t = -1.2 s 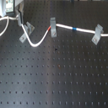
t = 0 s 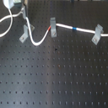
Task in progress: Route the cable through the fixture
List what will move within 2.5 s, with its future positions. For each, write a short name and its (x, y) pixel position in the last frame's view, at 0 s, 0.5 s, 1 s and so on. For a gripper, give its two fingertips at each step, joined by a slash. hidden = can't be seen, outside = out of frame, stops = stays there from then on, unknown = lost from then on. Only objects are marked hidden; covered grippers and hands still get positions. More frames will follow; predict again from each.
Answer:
white cable: (46, 34) (47, 31) (47, 32) (47, 31) (48, 29) (47, 30)
robot gripper: (25, 19)/(27, 18) (21, 20)/(24, 19) (22, 19)/(24, 17) (22, 19)/(25, 18) (23, 20)/(25, 19) (21, 20)/(23, 18)

